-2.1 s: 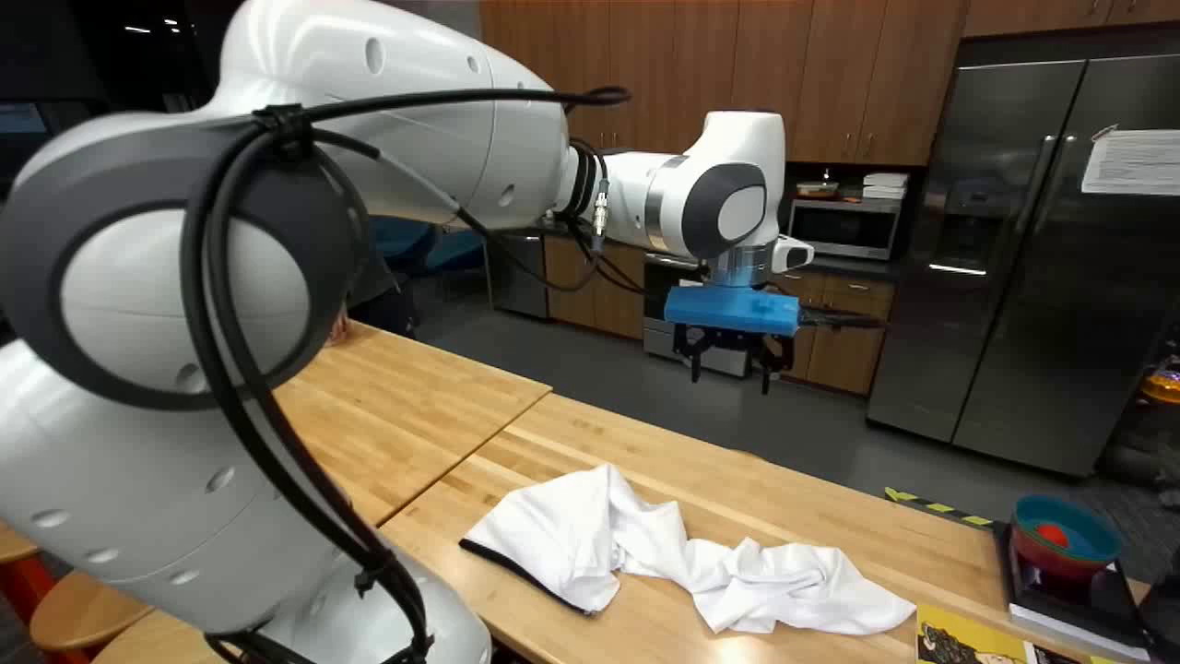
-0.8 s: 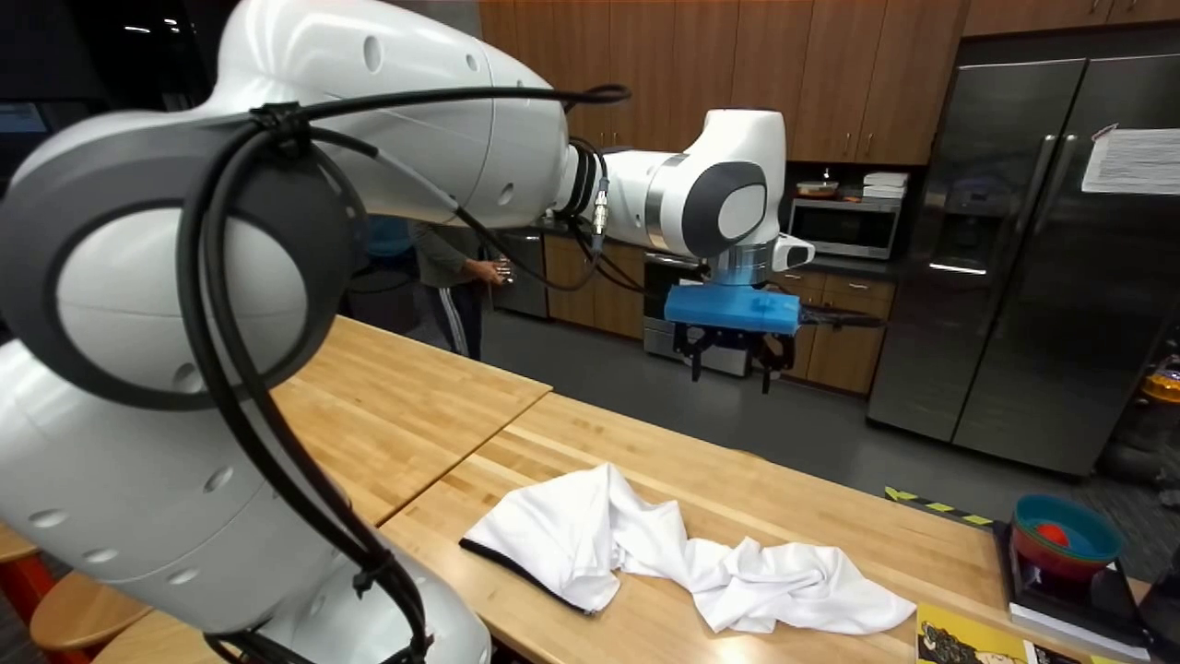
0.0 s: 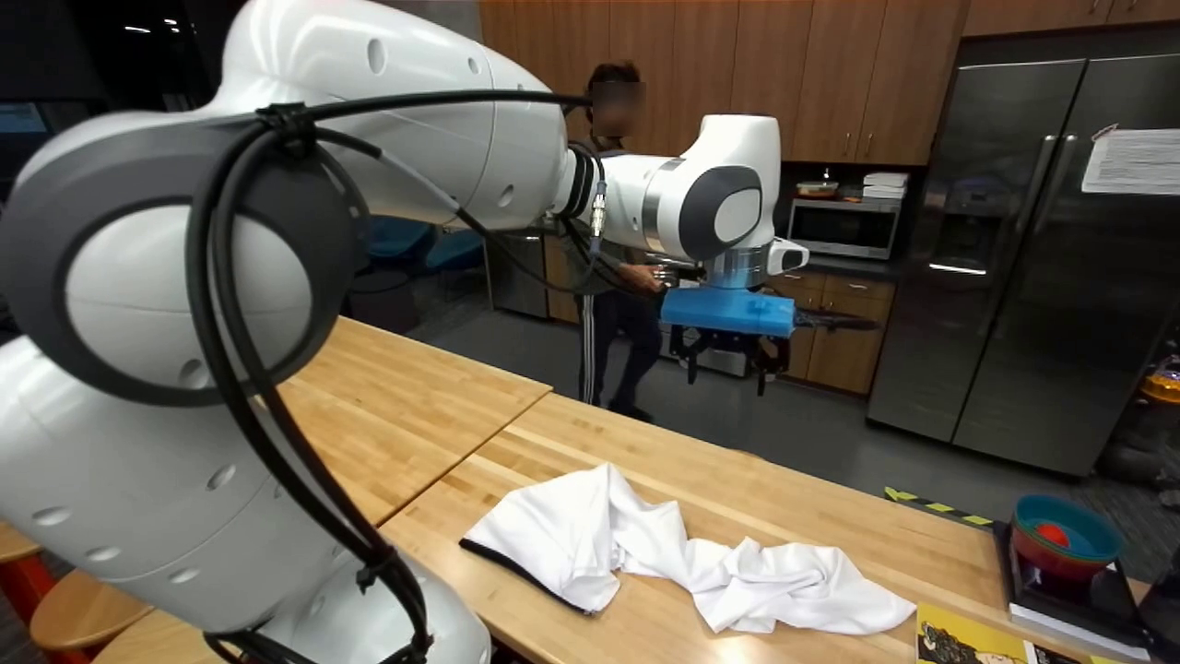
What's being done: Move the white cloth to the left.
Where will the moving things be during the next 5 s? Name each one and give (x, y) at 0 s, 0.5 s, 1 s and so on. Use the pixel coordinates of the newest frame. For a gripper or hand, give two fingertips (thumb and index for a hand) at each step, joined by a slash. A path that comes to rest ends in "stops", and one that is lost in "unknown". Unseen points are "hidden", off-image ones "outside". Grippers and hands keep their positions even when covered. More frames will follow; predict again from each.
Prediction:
small shiny cup: (664, 278) (792, 291) (973, 326) (1171, 334) hidden hidden hidden hidden hidden hidden hidden
hand on the right: (660, 273)/(664, 284) (785, 285)/(788, 298) (969, 315)/(973, 329) (1173, 326)/(1176, 341) outside outside outside outside outside outside outside
gripper: (759, 395)/(696, 385) (738, 430)/(679, 418) (724, 470)/(669, 456) (722, 497)/(668, 482) (725, 520)/(671, 505) (730, 519)/(675, 504) (715, 538)/(662, 523) (709, 574)/(656, 555) (708, 579)/(656, 560) (729, 582)/(676, 562) (745, 572)/(692, 554)

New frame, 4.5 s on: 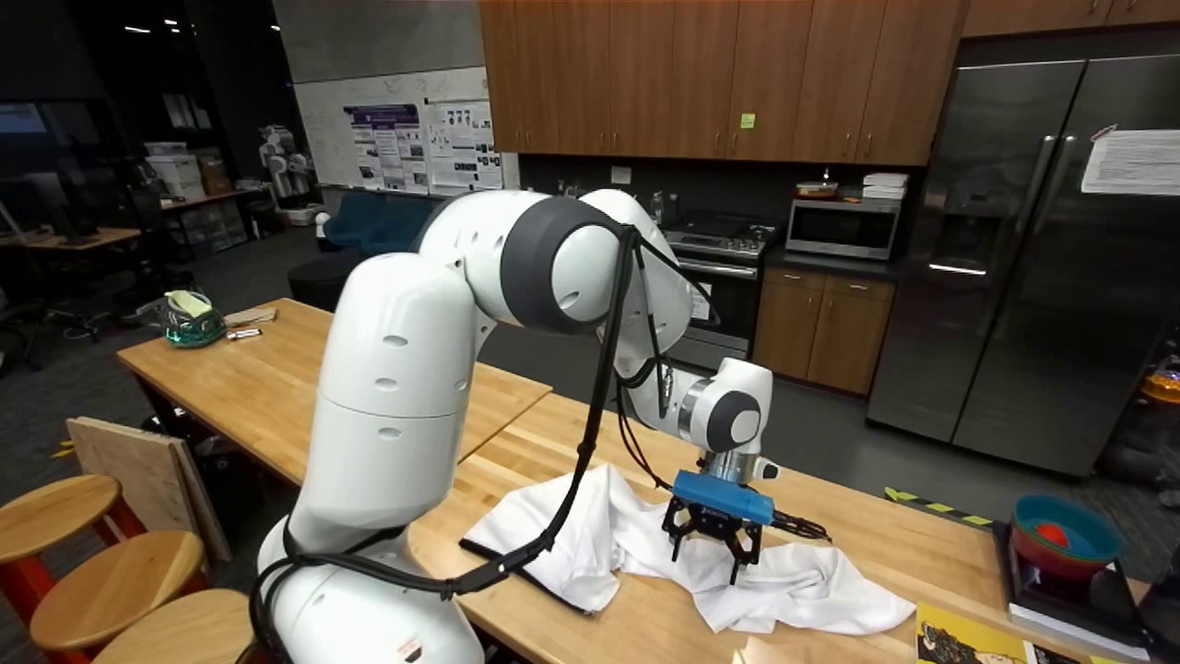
white cloth: (675, 557) (675, 557) (675, 557) (675, 557) (675, 559) (672, 555) (655, 534) (621, 513) (609, 506) (603, 502) (596, 499)
gripper: (731, 582)/(678, 561) (746, 572)/(693, 553) (768, 566)/(715, 548) (771, 587)/(719, 566) (757, 601)/(732, 590) (734, 577)/(731, 576) (726, 520)/(723, 519) (686, 454)/(683, 454) (633, 408)/(630, 408) (600, 393)/(597, 394) (648, 406)/(645, 406)

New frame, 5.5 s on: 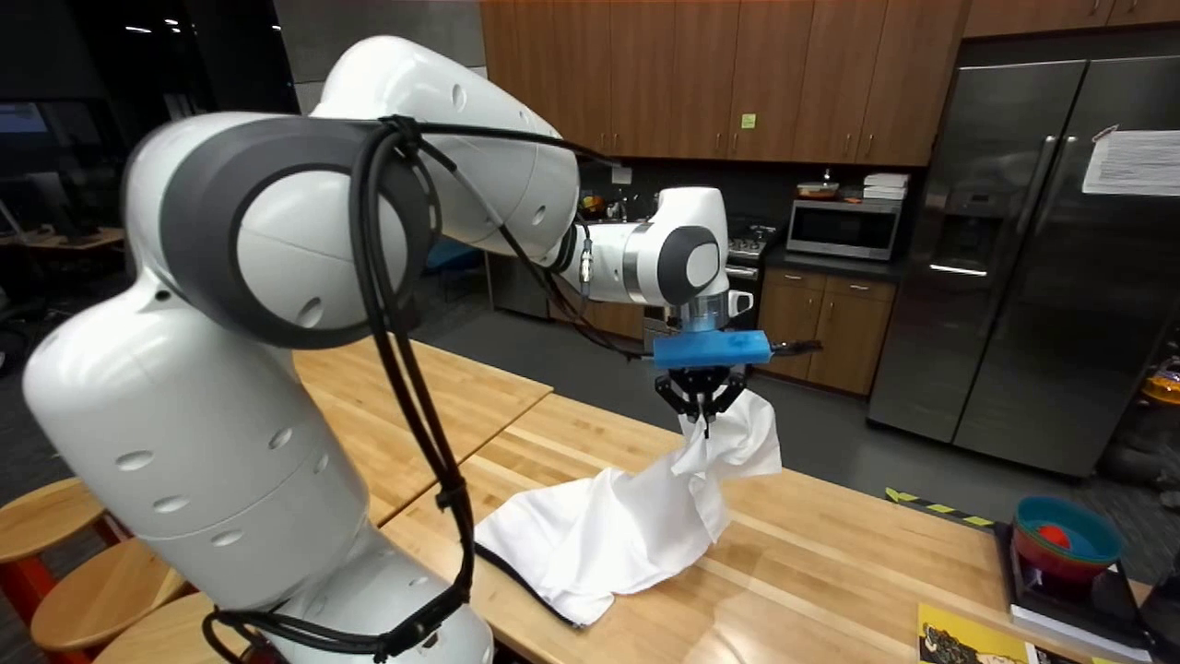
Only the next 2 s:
white cloth: (625, 516) (633, 528) (619, 539) (609, 533) (607, 534)
gripper: (704, 435)/(701, 436) (726, 476)/(722, 475) (699, 496)/(696, 495) (675, 482)/(672, 482) (676, 489)/(673, 488)

